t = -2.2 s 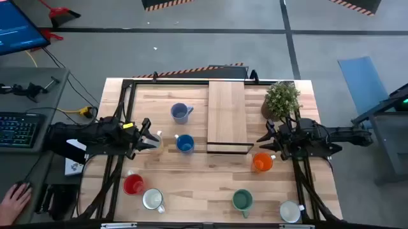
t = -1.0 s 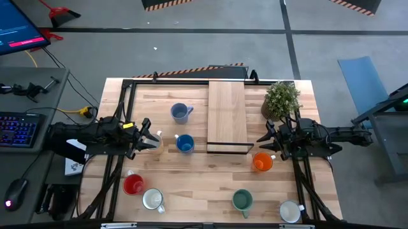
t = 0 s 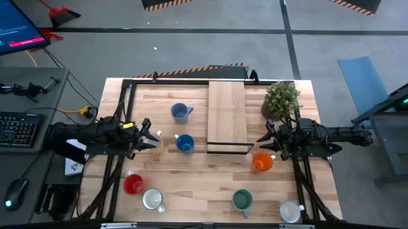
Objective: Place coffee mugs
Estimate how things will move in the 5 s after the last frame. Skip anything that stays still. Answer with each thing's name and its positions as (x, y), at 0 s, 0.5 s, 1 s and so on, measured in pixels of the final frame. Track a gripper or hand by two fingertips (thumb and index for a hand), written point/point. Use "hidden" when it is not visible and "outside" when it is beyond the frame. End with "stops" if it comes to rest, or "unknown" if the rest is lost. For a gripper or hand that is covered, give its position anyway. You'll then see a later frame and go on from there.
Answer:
orange mug: (263, 162) (263, 162) (263, 162) (263, 162) (263, 162) (263, 162) (263, 162) (263, 162) (263, 162) (265, 160) (269, 144)
robot's left gripper: (159, 142)/(156, 147) (160, 138)/(158, 141) (160, 126)/(158, 128) stops
robot's right gripper: (259, 147)/(257, 142) (259, 147)/(257, 142) (259, 147)/(257, 142) (264, 129)/(262, 126) (261, 124)/(261, 120) (266, 148)/(266, 144) (266, 156)/(267, 151) (262, 157)/(263, 153) (261, 158)/(262, 154) (264, 155)/(264, 155) (273, 136)/(273, 136)

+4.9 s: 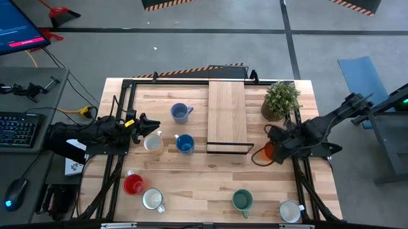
orange mug: (272, 151) (261, 114) (238, 91) (233, 87) (238, 85) (238, 85) (238, 86) stops
robot's right gripper: (272, 142)/(272, 142) (266, 103)/(266, 103) (241, 82)/(241, 82) (235, 79)/(235, 79) (241, 79)/(241, 79) (242, 79)/(242, 79) (242, 81)/(242, 81) (243, 84)/(243, 84) (241, 83)/(241, 83) (239, 84)/(241, 82) (239, 82)/(242, 79)

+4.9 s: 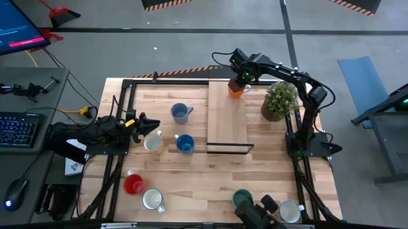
robot's left gripper: (160, 122)/(160, 125) (161, 123)/(160, 125) (154, 112)/(153, 114) (149, 90)/(151, 96) (158, 93)/(159, 99) (175, 101)/(176, 105) (180, 104)/(181, 108) (179, 101)/(180, 105) (178, 100)/(179, 104) (178, 104)/(179, 108) (178, 106)/(179, 110)
robot's right gripper: (239, 83)/(242, 81) (239, 77)/(242, 75) (238, 106)/(239, 102) (251, 127)/(252, 123) (260, 120)/(261, 116) (266, 116)/(267, 112) stops

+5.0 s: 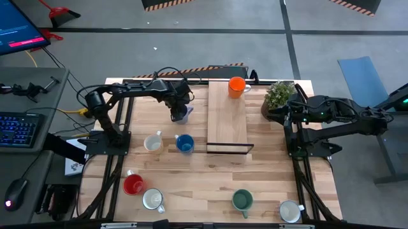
grey-blue mug: (181, 114) (180, 114) (184, 112) (192, 106) (204, 97) (212, 92) (213, 91) (215, 97) (217, 104) (219, 111) (219, 112)
robot's left gripper: (178, 106)/(179, 110) (179, 108)/(179, 109) (182, 105)/(182, 105) (190, 98)/(190, 98) (203, 91)/(203, 91) (209, 85)/(209, 86) (210, 84)/(210, 84) (214, 93)/(214, 93) (217, 103)/(217, 104) stops
robot's right gripper: (267, 116)/(268, 112) (267, 116)/(268, 112) (267, 116)/(268, 112) (267, 116)/(268, 112) (263, 116)/(265, 112) (258, 120)/(260, 116) stops

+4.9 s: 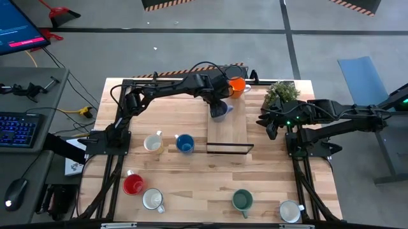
grey-blue mug: (219, 112) (219, 112) (219, 112) (219, 112) (219, 112) (219, 112) (219, 111) (220, 107) (220, 103) (219, 99) (219, 99)
hand on the right: outside outside outside (314, 4)/(311, 10) (360, 52)/(357, 59) (407, 101)/(402, 109) outside outside outside outside outside
robot's left gripper: (219, 102)/(219, 105) (219, 99)/(219, 102) (215, 101)/(216, 104) (188, 112)/(188, 115) (170, 115)/(170, 119) stops
robot's right gripper: (256, 122)/(258, 118) (257, 122)/(259, 118) (257, 122)/(258, 118) (236, 125)/(237, 120) (228, 123)/(229, 118) (216, 127)/(217, 123) (217, 126)/(217, 121) (219, 120)/(220, 116) (221, 113)/(222, 109) (221, 106)/(222, 102) (216, 115)/(216, 111)

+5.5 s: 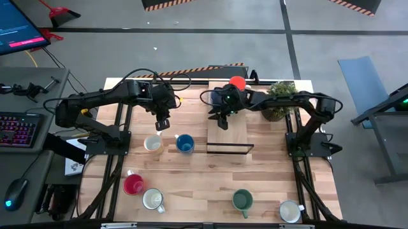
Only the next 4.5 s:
grey-blue mug: (219, 98) (220, 98) (221, 97) (221, 97) (221, 96) (221, 92) (221, 91) stops
robot's right gripper: (209, 118)/(209, 114) (210, 116)/(210, 113) (214, 116)/(215, 112) (218, 115)/(219, 110) (219, 107)/(220, 103) (217, 101)/(218, 97) (220, 105)/(221, 101) (224, 101)/(225, 97) (221, 98)/(222, 94) (218, 96)/(219, 92)

